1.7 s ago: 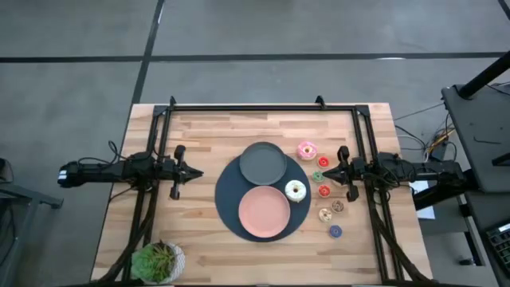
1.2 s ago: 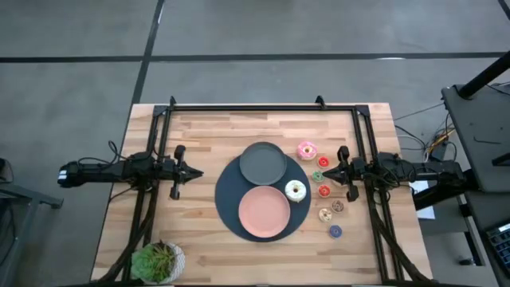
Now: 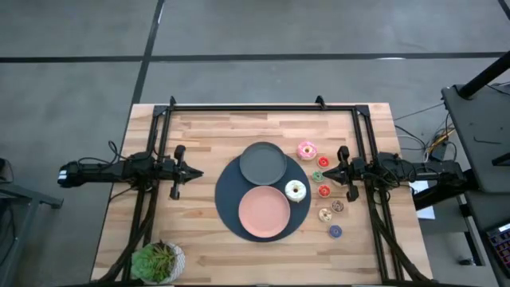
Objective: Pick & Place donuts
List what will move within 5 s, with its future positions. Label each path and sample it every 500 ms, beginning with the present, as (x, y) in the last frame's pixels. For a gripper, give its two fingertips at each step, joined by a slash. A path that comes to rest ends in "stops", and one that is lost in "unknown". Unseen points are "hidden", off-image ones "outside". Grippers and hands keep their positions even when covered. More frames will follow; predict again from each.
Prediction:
right gripper: (323, 173)/(323, 175) (323, 173)/(323, 175) (323, 173)/(323, 175) (323, 173)/(323, 175) (356, 148)/(356, 151) (389, 123)/(389, 126) (422, 98)/(422, 101) (422, 77)/(421, 80) (410, 65)/(408, 68) (381, 87)/(380, 90) (355, 108)/(355, 111)

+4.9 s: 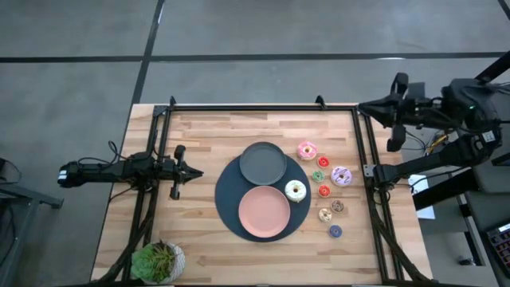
right gripper: (358, 104)/(358, 108) (343, 124)/(343, 126) (325, 132)/(325, 135) (319, 129)/(320, 131) (316, 131)/(317, 133) (314, 134)/(315, 137) (312, 138)/(314, 141) (312, 141)/(316, 149) (308, 139)/(318, 154) (307, 140)/(316, 155) (305, 141)/(315, 156)

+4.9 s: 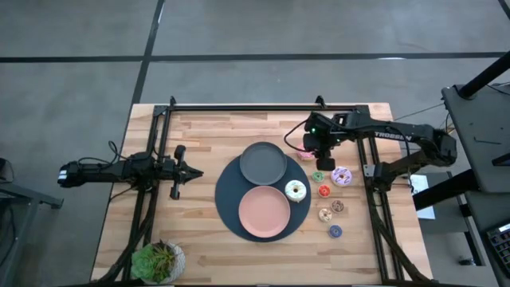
pink frosted donut: (307, 151) (307, 151) (307, 151) (307, 151) (307, 151) (307, 150) (306, 149) (306, 148) (304, 147) (291, 146) (279, 145)
right gripper: (305, 141)/(315, 156) (304, 142)/(314, 157) (303, 143)/(313, 158) (303, 143)/(312, 158) (302, 143)/(311, 158) (302, 144)/(311, 157) (302, 143)/(310, 156) (302, 142)/(310, 155) (300, 141)/(308, 154) (287, 140)/(295, 152) (275, 138)/(283, 151)

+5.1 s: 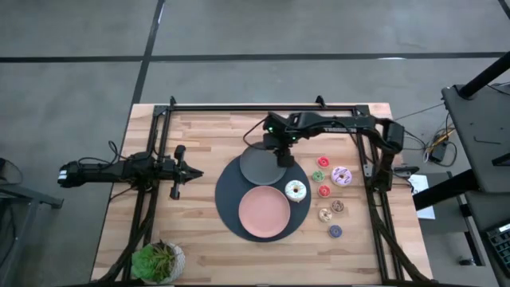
pink frosted donut: (277, 144) (266, 148) (263, 150) stops
right gripper: (273, 138)/(280, 151) (262, 142)/(270, 155) (259, 144)/(267, 157) (259, 146)/(267, 158) (258, 146)/(267, 160) (258, 144)/(268, 160) (261, 141)/(271, 157) (266, 137)/(276, 153) (272, 141)/(282, 157) (290, 148)/(300, 163) (313, 155)/(322, 171)

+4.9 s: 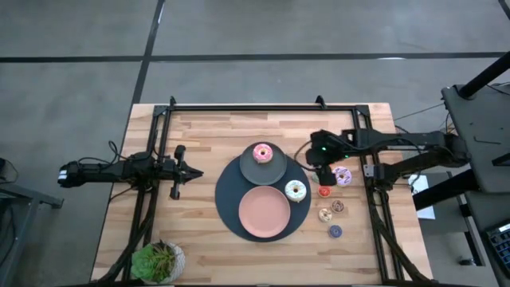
right gripper: (312, 154)/(321, 169) (317, 162)/(328, 177) (318, 163)/(329, 178) (318, 164)/(329, 178) (317, 163)/(328, 178) (317, 164)/(328, 178) (316, 165)/(328, 179) (318, 158)/(329, 172) (317, 150)/(326, 163) stops

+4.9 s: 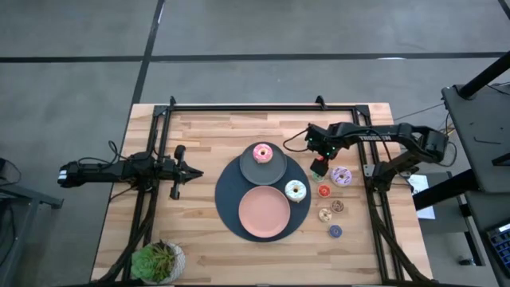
small red donut: (323, 162) (323, 162) (323, 162) (323, 162) (322, 160) (322, 157) (306, 165) (284, 183) (279, 193) (274, 203) (272, 209)
right gripper: (320, 151)/(324, 167) (320, 152)/(325, 167) (321, 155)/(325, 168) (321, 157)/(324, 167) (321, 156)/(324, 165) (320, 152)/(324, 162) (304, 160)/(308, 170) (281, 179)/(286, 188) (276, 188)/(281, 198) (271, 198)/(276, 208) (269, 204)/(274, 214)

